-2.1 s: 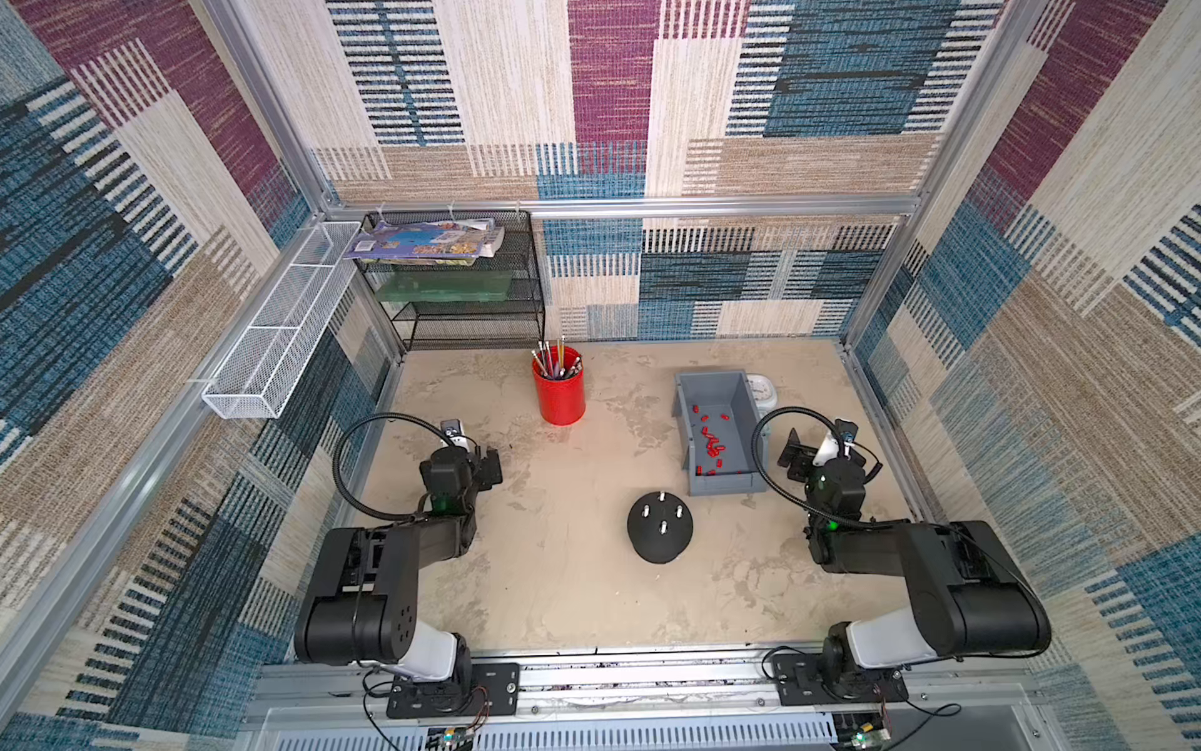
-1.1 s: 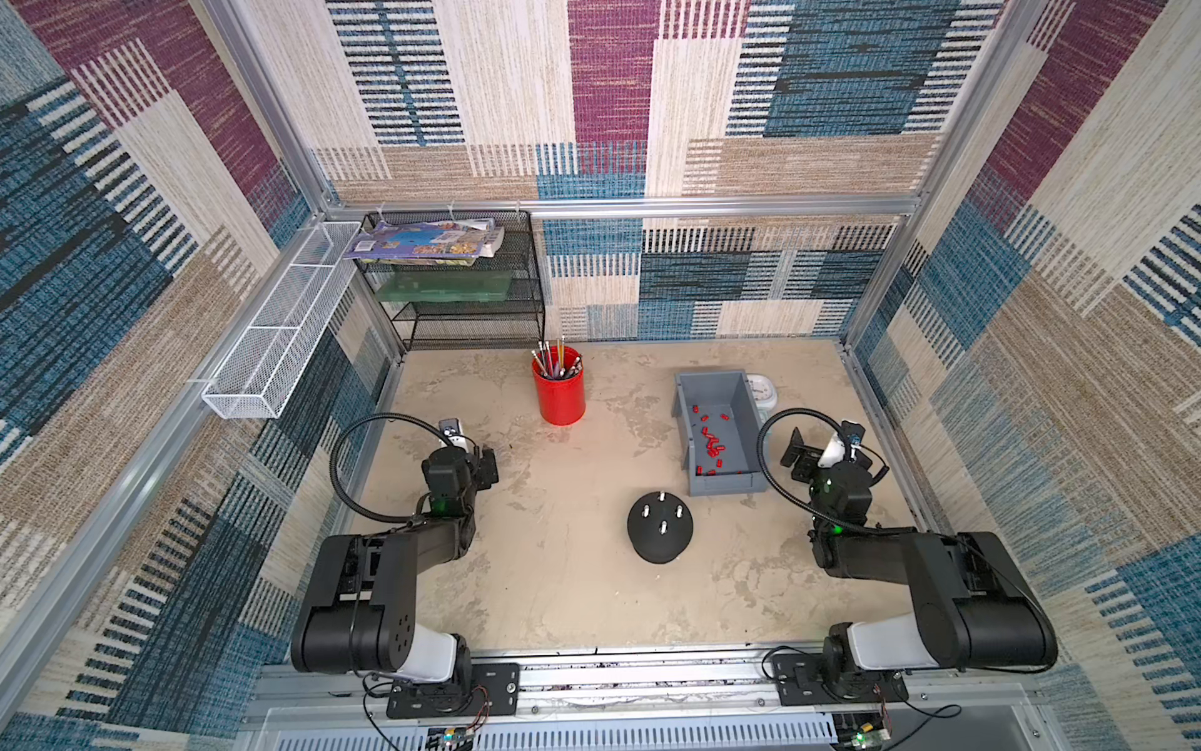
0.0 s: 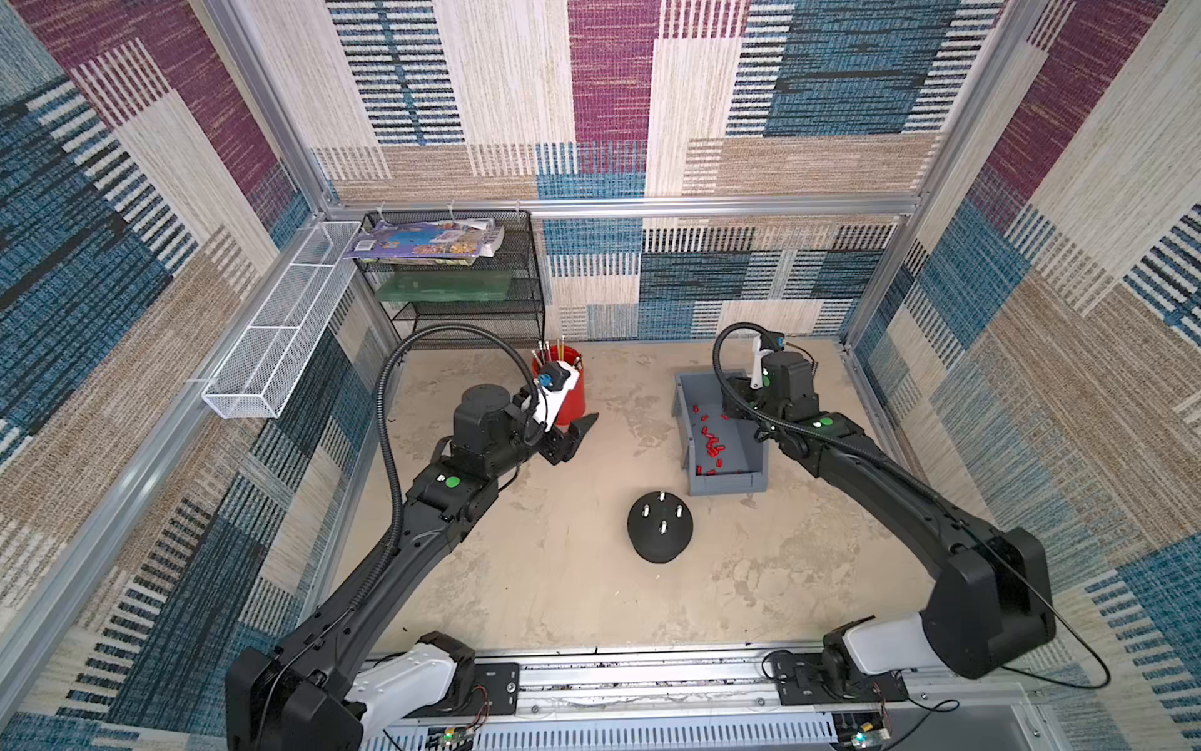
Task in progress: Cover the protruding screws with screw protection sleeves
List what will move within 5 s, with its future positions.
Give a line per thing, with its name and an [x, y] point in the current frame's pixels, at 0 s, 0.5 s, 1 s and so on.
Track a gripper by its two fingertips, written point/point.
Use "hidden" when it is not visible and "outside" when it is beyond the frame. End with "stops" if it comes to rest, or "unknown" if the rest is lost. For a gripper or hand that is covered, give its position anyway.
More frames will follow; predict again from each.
red screw protection sleeve: [713, 439] [713, 439] [713, 439] [713, 439] [713, 439] hidden hidden hidden hidden hidden [682, 374]
robot's left gripper: [564, 390]/[593, 414] [591, 426]/[612, 462] [595, 431]/[614, 470] [598, 435]/[615, 475] [601, 439]/[617, 478] [603, 440]/[619, 480] [604, 441]/[619, 481] [606, 434]/[622, 471] [607, 396]/[630, 413] [622, 378]/[642, 389] [658, 368]/[664, 384]
robot's right gripper: [724, 384]/[747, 387] [707, 401]/[723, 404] [703, 414]/[712, 415] [711, 430]/[717, 431] [706, 425]/[712, 426] [706, 425]/[708, 425] [707, 425]/[710, 425] [708, 417]/[708, 417] [712, 394]/[712, 394] [691, 364]/[691, 364] [687, 368]/[687, 368]

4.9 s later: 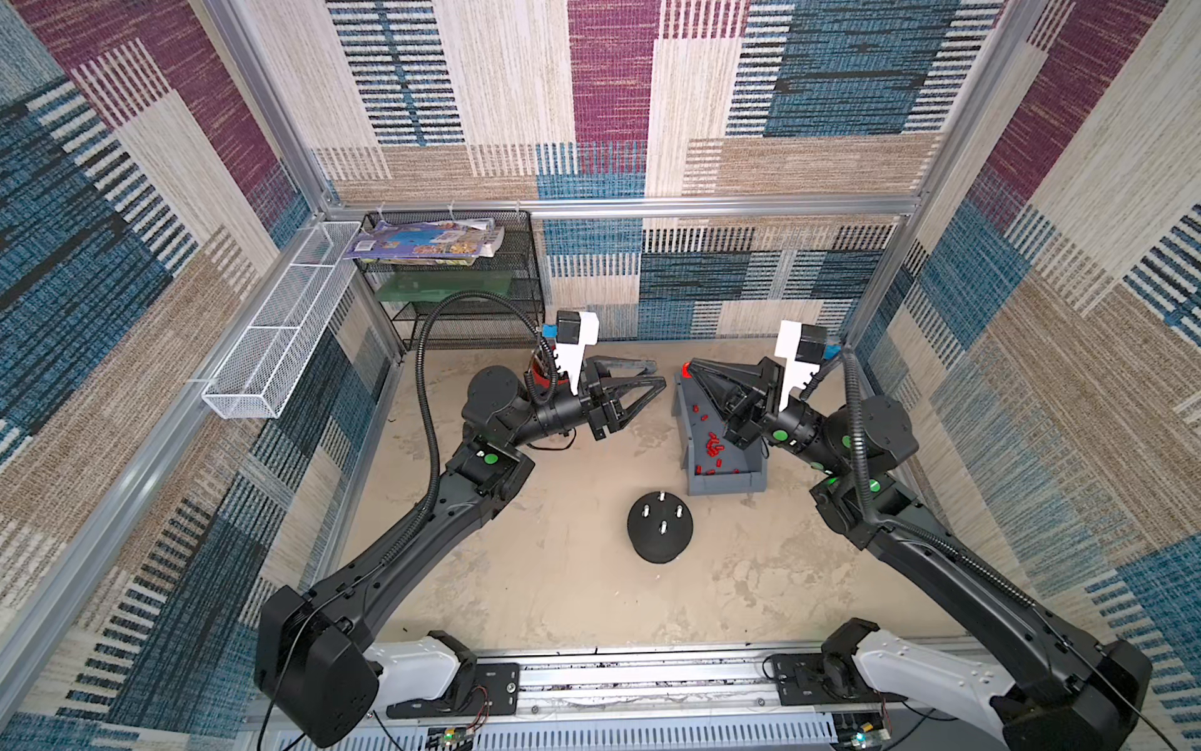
red screw protection sleeve: [685, 372] [671, 383] [662, 392] [659, 397] [656, 412] [651, 444] stops
robot's left gripper: [655, 367]/[663, 381] [662, 386]/[663, 397] [664, 397]/[664, 407] [660, 405]/[660, 406] [654, 408]/[654, 409] [646, 448]/[647, 450] stops
robot's right gripper: [691, 364]/[691, 363] [674, 376]/[674, 376] [668, 386]/[668, 386] [664, 394]/[664, 393] [682, 408]/[695, 365] [666, 417]/[671, 395] [657, 439]/[658, 426] [644, 452]/[645, 438] stops

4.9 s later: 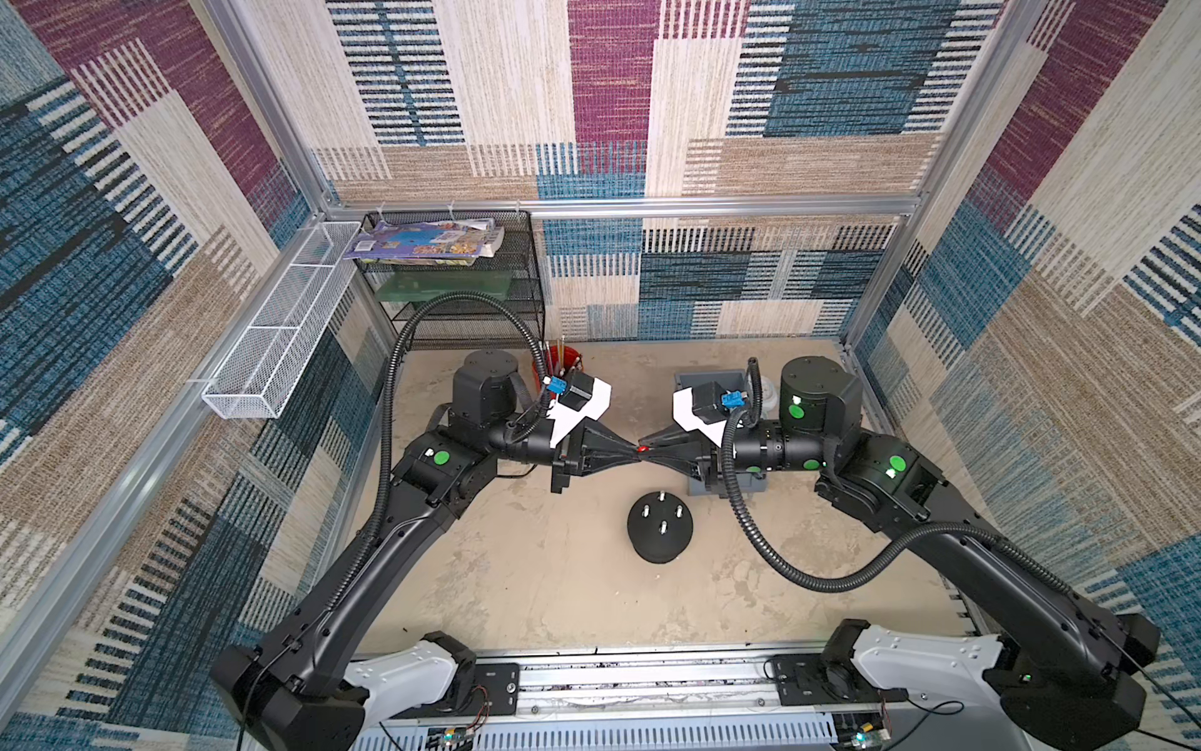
red screw protection sleeve: [644, 449] hidden hidden [659, 469] [671, 474] [665, 487] [662, 492] [662, 494] [662, 494] [662, 494] hidden
robot's left gripper: [641, 455]/[640, 456] [641, 455]/[641, 456] [625, 435]/[630, 460] [610, 413]/[620, 437] [605, 407]/[617, 429] stops
robot's right gripper: [639, 455]/[640, 444] [640, 449]/[640, 447] [654, 433]/[655, 432] [659, 459]/[659, 458] [668, 468]/[668, 467] [663, 478]/[664, 477] [661, 481]/[663, 481] stops

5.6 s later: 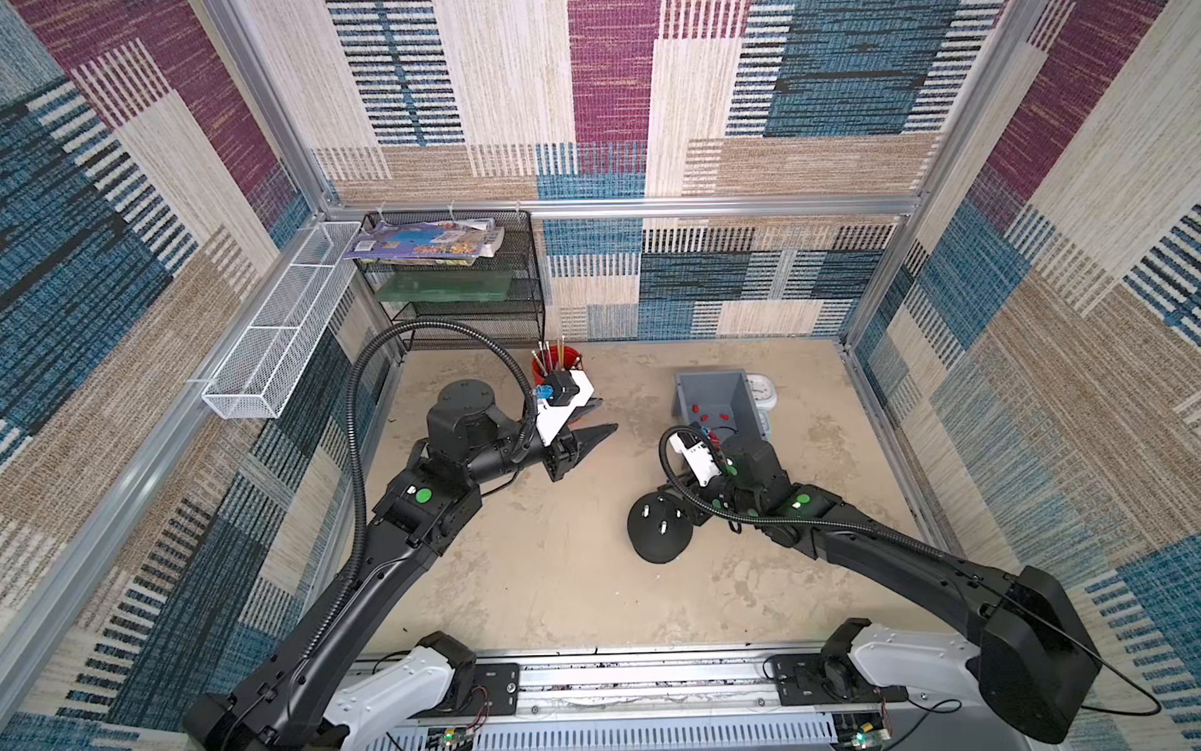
red screw protection sleeve: hidden hidden hidden [713, 452] hidden hidden hidden hidden hidden [713, 422] [689, 413]
robot's left gripper: [602, 404]/[615, 426] [602, 404]/[615, 426] [610, 404]/[623, 425] [632, 408]/[645, 425] [626, 399]/[644, 417] [623, 398]/[642, 416] [622, 398]/[641, 416] [622, 399]/[641, 417] [623, 400]/[642, 418] [628, 404]/[646, 420] [650, 412]/[662, 425]
robot's right gripper: [659, 491]/[667, 485] [661, 494]/[665, 491] [674, 447]/[684, 442] [716, 430]/[726, 430] [711, 439]/[720, 439] [713, 441]/[719, 442] [711, 447]/[718, 447] [711, 446]/[715, 447] [714, 438]/[714, 438] [713, 419]/[714, 419] [689, 403]/[689, 403]

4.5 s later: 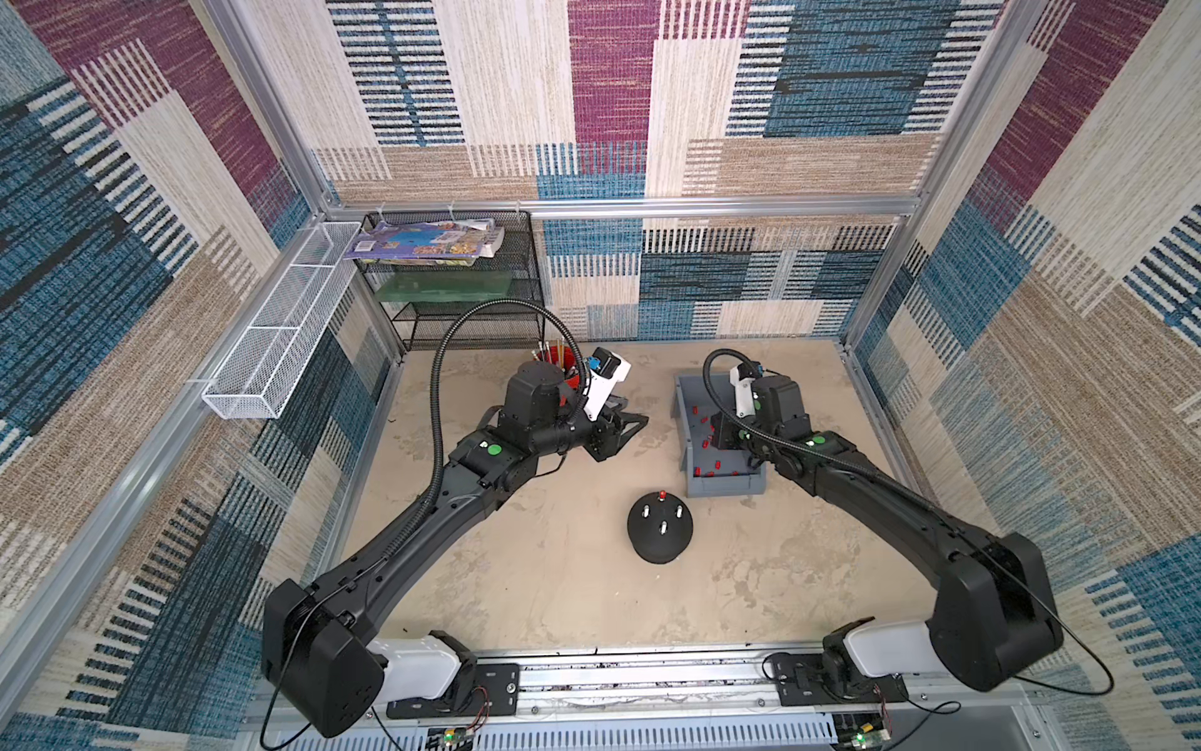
red screw protection sleeve: [713, 422] [689, 413] [676, 424] [672, 418] [669, 412] [666, 406] [636, 351] [632, 353] [631, 359] stops
robot's left gripper: [628, 404]/[646, 420] [650, 412]/[662, 425] [666, 423]/[671, 433] [670, 427]/[673, 434] [672, 430]/[672, 431] [664, 408]/[664, 409] [637, 355]/[637, 356] [632, 357]/[632, 358] [634, 364]/[634, 365] [628, 364]/[628, 365] [591, 351]/[612, 375]
robot's right gripper: [713, 419]/[714, 419] [689, 403]/[689, 403] [674, 414]/[674, 414] [671, 417]/[671, 417] [670, 418]/[670, 418] [673, 401]/[679, 382] [666, 375]/[667, 358] [650, 364]/[650, 348] [636, 363]/[636, 356] stops

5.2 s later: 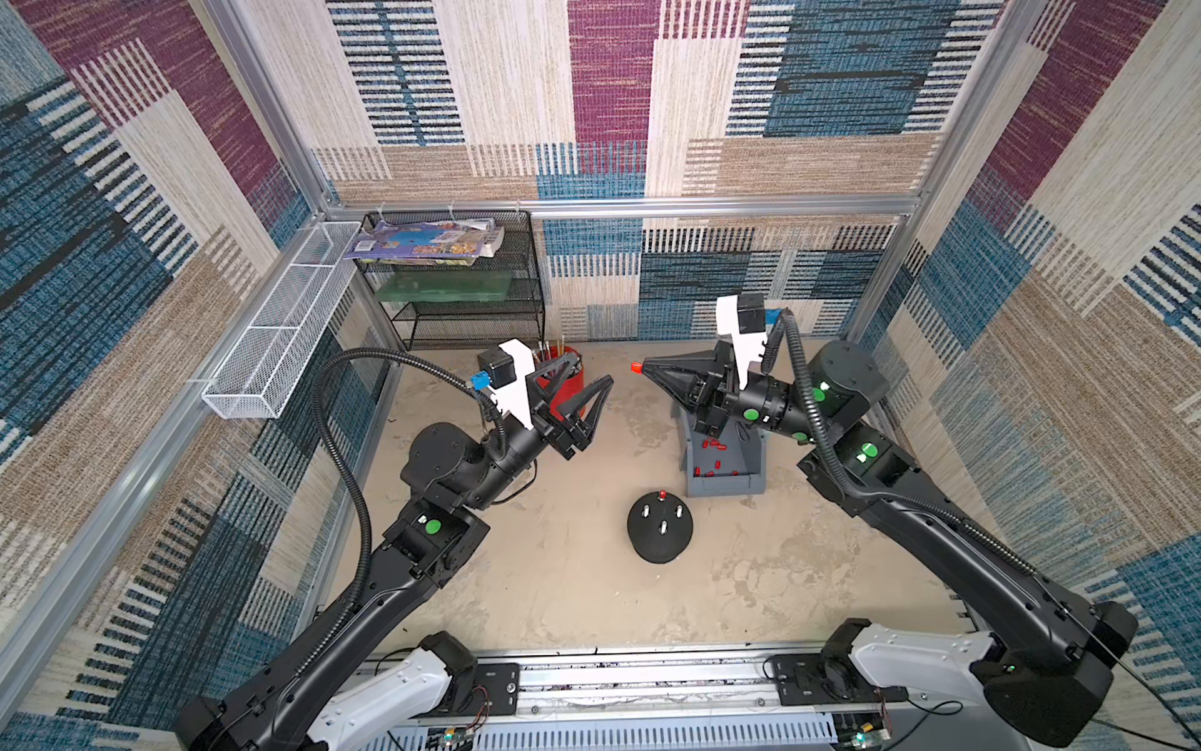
red screw protection sleeve: [636, 368] [674, 438] [685, 490] [683, 505] stops
robot's left gripper: [576, 356]/[608, 377] [563, 373]/[598, 396] [570, 380]/[603, 405] stops
robot's right gripper: [645, 363]/[645, 363] [682, 432]/[682, 432] [690, 493]/[691, 493] [682, 503]/[683, 502] stops

